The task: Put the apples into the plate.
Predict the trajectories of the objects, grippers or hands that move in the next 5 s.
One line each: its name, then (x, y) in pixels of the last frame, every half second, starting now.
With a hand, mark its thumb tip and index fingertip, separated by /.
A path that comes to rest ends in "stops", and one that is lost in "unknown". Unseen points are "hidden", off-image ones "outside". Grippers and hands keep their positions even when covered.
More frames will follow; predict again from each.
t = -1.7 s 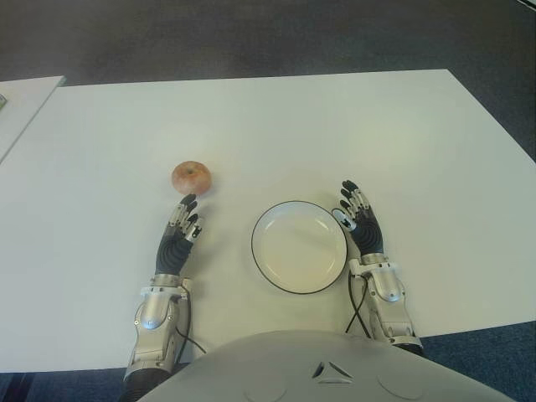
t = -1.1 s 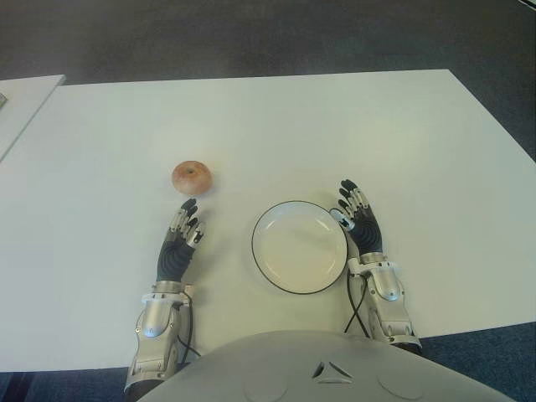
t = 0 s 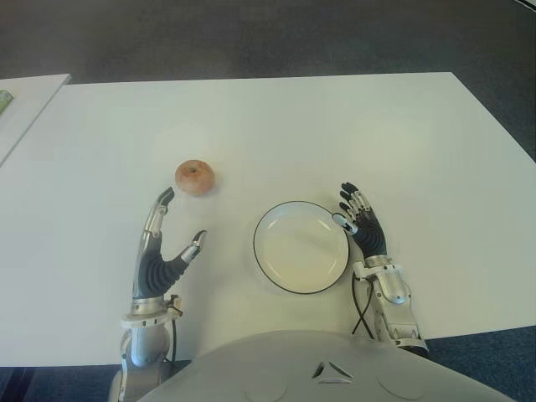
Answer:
left robot hand: (205, 231)/(172, 188) (202, 195)/(176, 134) (199, 158)/(181, 80) (203, 167)/(203, 110) (198, 178)/(202, 134) (203, 183)/(205, 142) (207, 189)/(208, 150) (211, 192)/(211, 155) (215, 192)/(214, 156) (216, 192)/(213, 157) (214, 192)/(208, 159)
right robot hand: (333, 215)/(346, 183) (333, 212)/(347, 180) (333, 209)/(348, 178) (337, 208)/(350, 177) (345, 208)/(359, 175) (348, 209)/(362, 176) (352, 211)/(365, 176) (354, 212)/(368, 177) (357, 212)/(370, 177) (361, 212)/(375, 177) (371, 211)/(385, 177)

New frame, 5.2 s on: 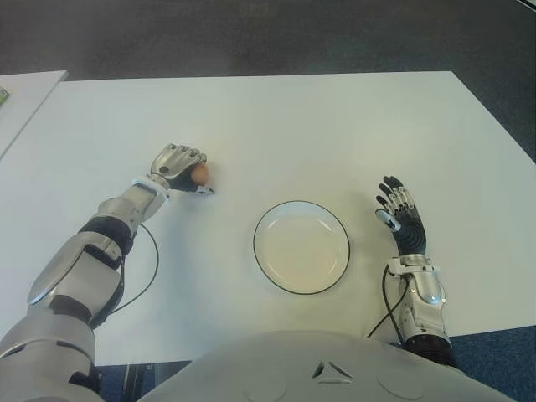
red apple: (190, 173) (191, 173) (196, 170) (223, 151) (240, 133) (260, 145) (317, 219) (293, 235) (297, 255) (292, 252) (292, 252)
left robot hand: (214, 192)/(205, 160) (215, 191)/(205, 161) (220, 188)/(211, 157) (245, 174)/(238, 138) (262, 161)/(257, 118) (282, 174)/(279, 128) (330, 258)/(342, 204) (306, 269)/(317, 222) (311, 290)/(320, 243) (306, 285)/(314, 240) (307, 284)/(314, 240)
right robot hand: (376, 211)/(391, 177) (389, 211)/(402, 177) (399, 209)/(409, 178) (400, 209)/(409, 178) (399, 209)/(407, 179) (398, 211)/(406, 180) (389, 210)/(399, 179) (384, 211)/(398, 180) stops

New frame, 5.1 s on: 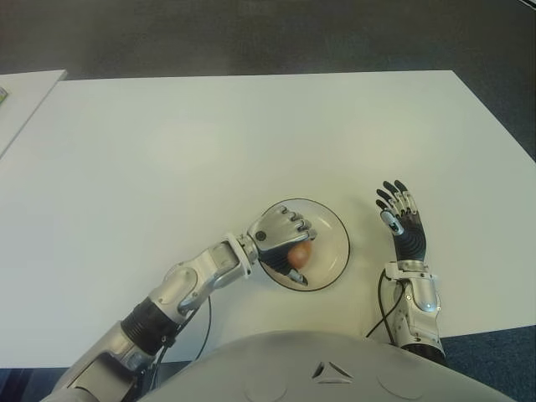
red apple: (292, 252) (291, 253) (287, 243) (279, 235) stops
left robot hand: (307, 284)/(314, 240) (311, 286)/(312, 240) (307, 272)/(309, 224) (310, 244)/(320, 180) (309, 227)/(316, 163) (290, 198)/(281, 141) (240, 185)/(220, 152) (213, 215)/(206, 204) (217, 215)/(200, 199) (223, 216)/(201, 196) (228, 217)/(204, 196)
right robot hand: (382, 212)/(396, 181) (376, 214)/(394, 179) (374, 214)/(393, 177) (369, 211)/(387, 178) (366, 210)/(384, 177) (362, 211)/(379, 175) (363, 210)/(377, 174) (367, 210)/(383, 174) (368, 209)/(382, 173) (366, 209)/(382, 173) (362, 210)/(380, 174)

